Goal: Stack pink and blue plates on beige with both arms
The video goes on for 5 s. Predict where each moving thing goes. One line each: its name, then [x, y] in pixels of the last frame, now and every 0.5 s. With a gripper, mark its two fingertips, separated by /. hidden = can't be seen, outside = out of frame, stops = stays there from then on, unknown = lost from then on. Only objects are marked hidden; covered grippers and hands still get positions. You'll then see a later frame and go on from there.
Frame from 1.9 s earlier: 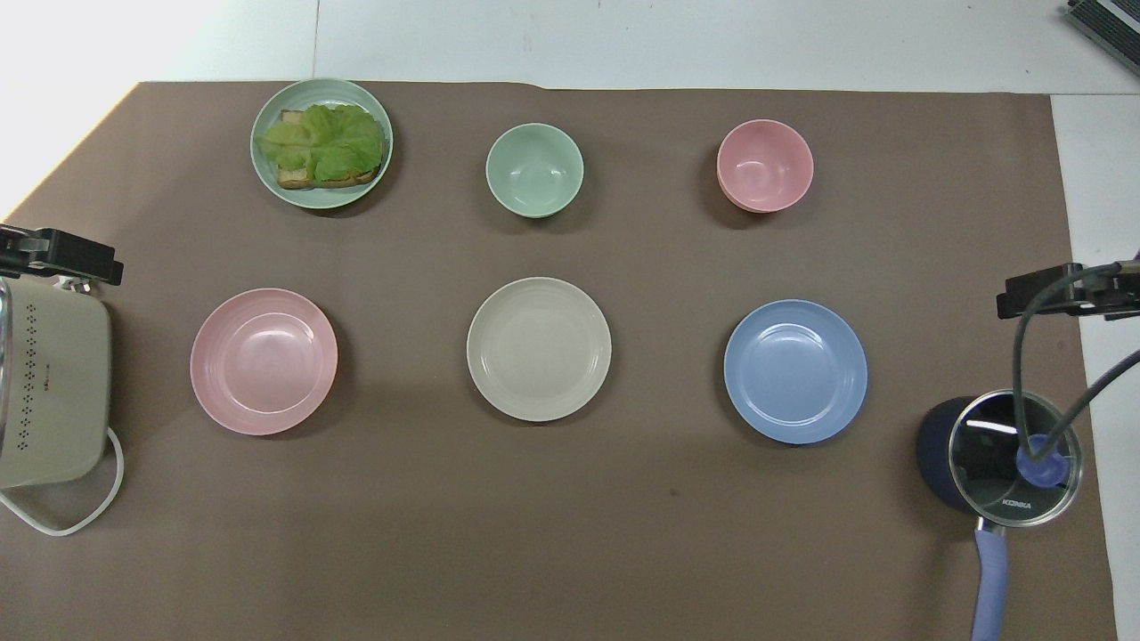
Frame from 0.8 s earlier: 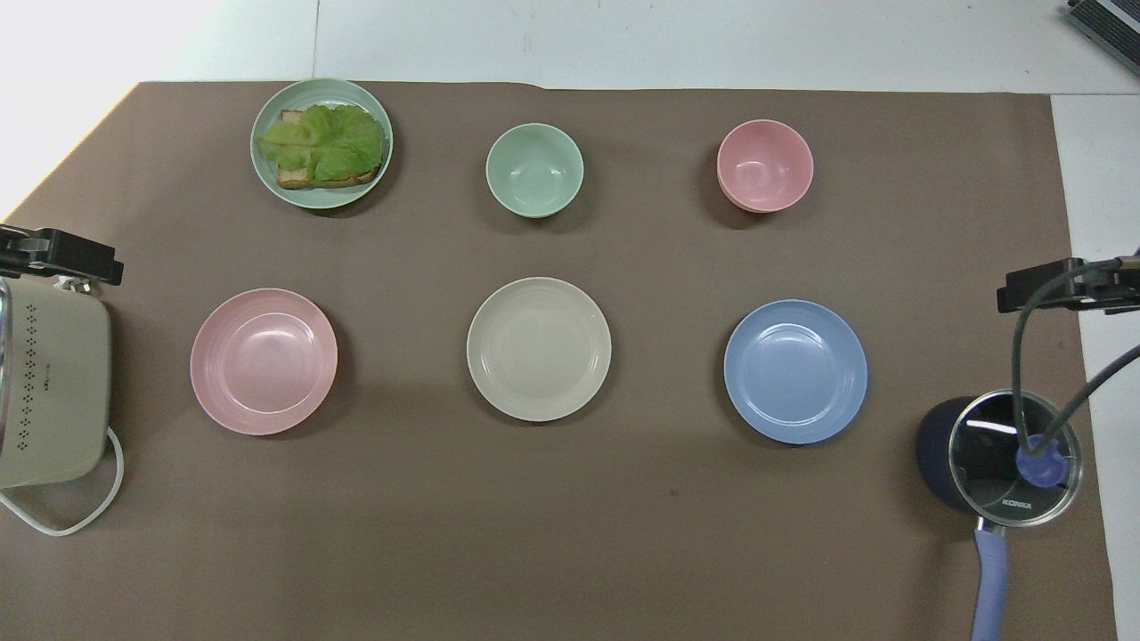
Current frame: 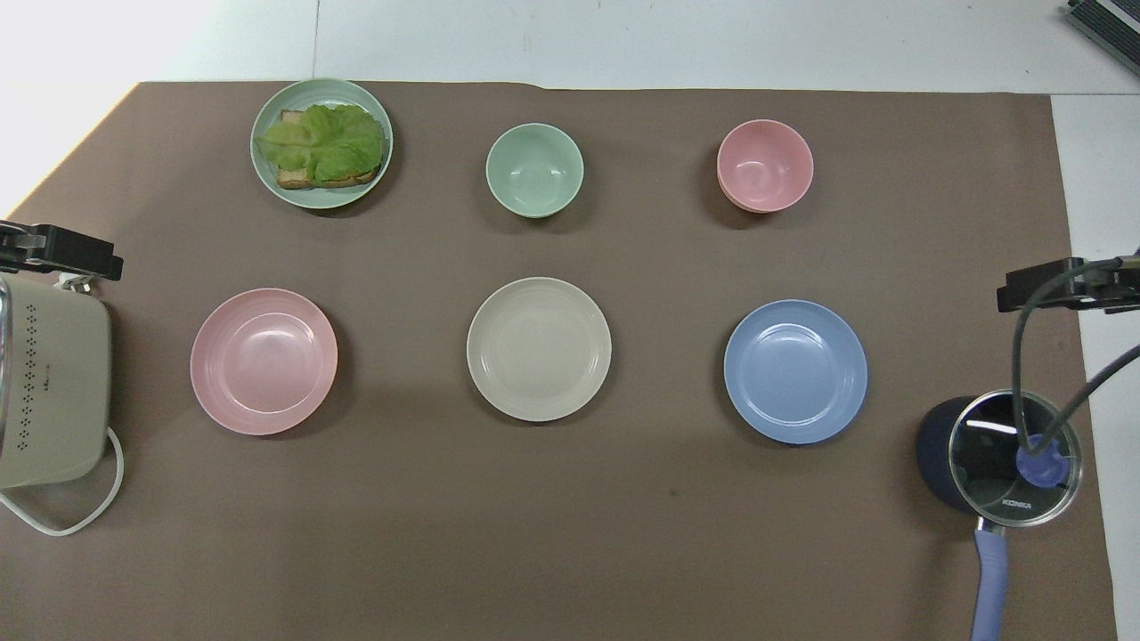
pink plate: [264, 361] [264, 361] [264, 361] [264, 361] [261, 362] [318, 340] [468, 337] [534, 343] stops
robot's left gripper: [106, 267]/[12, 262] [190, 319]/[115, 317] [218, 364]/[154, 369] [217, 374]/[177, 380] [197, 376]/[193, 376] [240, 346]/[237, 347] [442, 350]/[439, 351] [470, 347]/[448, 354] [411, 301]/[345, 310] [227, 280]/[147, 275] [155, 272]/[63, 268]
robot's right gripper: [1107, 301]/[1007, 299] [1107, 301]/[1007, 299] [1107, 301]/[1007, 300] [1106, 301]/[1006, 300] [1107, 300]/[1006, 299] [1107, 300]/[1007, 298] [1106, 300]/[1006, 299] [1106, 300]/[1006, 298] [1063, 279]/[972, 277] [970, 304]/[896, 303] [926, 336]/[859, 336]

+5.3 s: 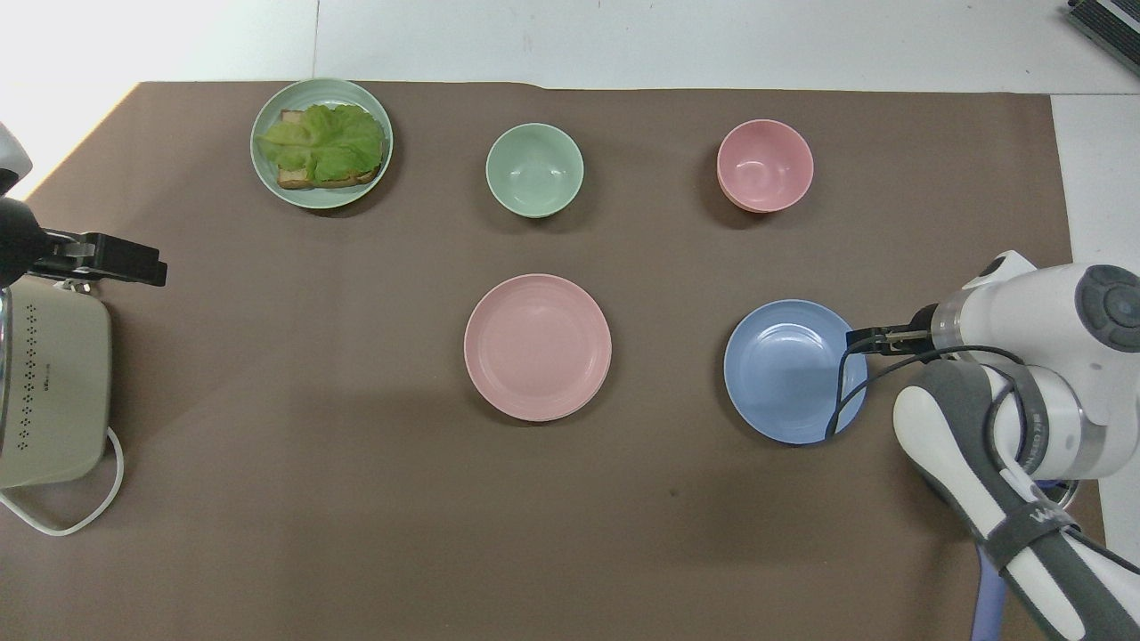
blue plate: [796, 370] [796, 370] [796, 370] [788, 368] [768, 335] [715, 316] [633, 324] [582, 329] [531, 353] stops
robot's right gripper: [918, 343]/[855, 344] [881, 351]/[864, 353] [868, 357]/[856, 359] [856, 355]/[853, 356] [844, 322]/[841, 323] [811, 286]/[808, 287] [723, 309]/[720, 309] [650, 319]/[646, 320] [607, 345]/[604, 345] [618, 341]/[597, 342] [688, 297]/[626, 293]

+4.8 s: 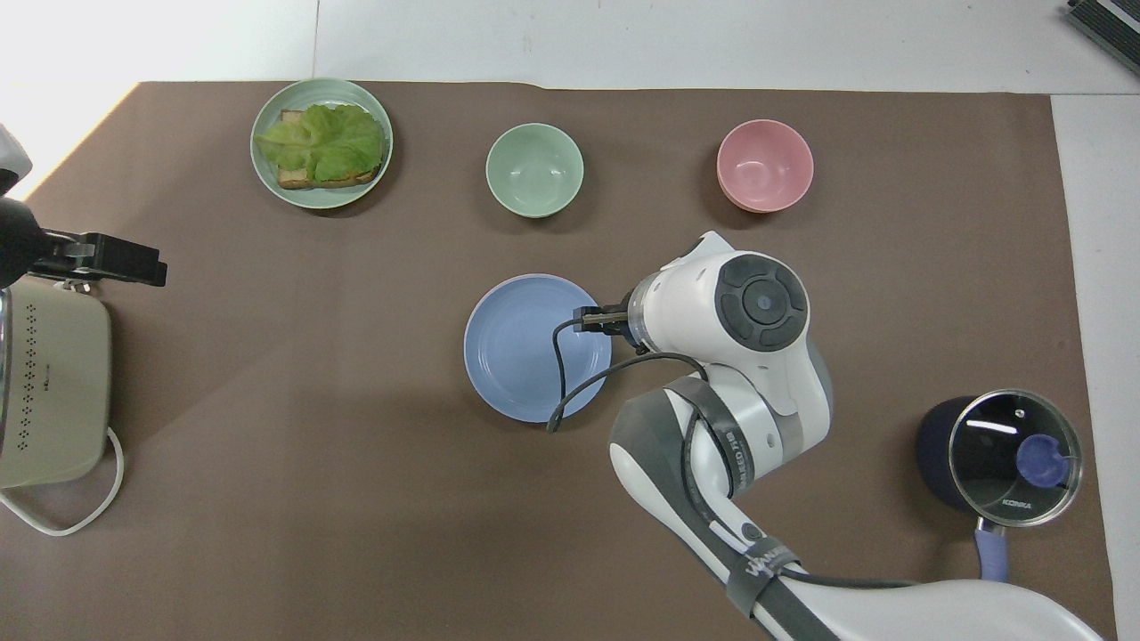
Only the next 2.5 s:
robot's right gripper: [646, 321]/[594, 321] [773, 275]/[702, 265] [968, 266]/[885, 248] [1075, 273]/[973, 259] [1080, 289]/[977, 275] [1065, 300]/[961, 290]

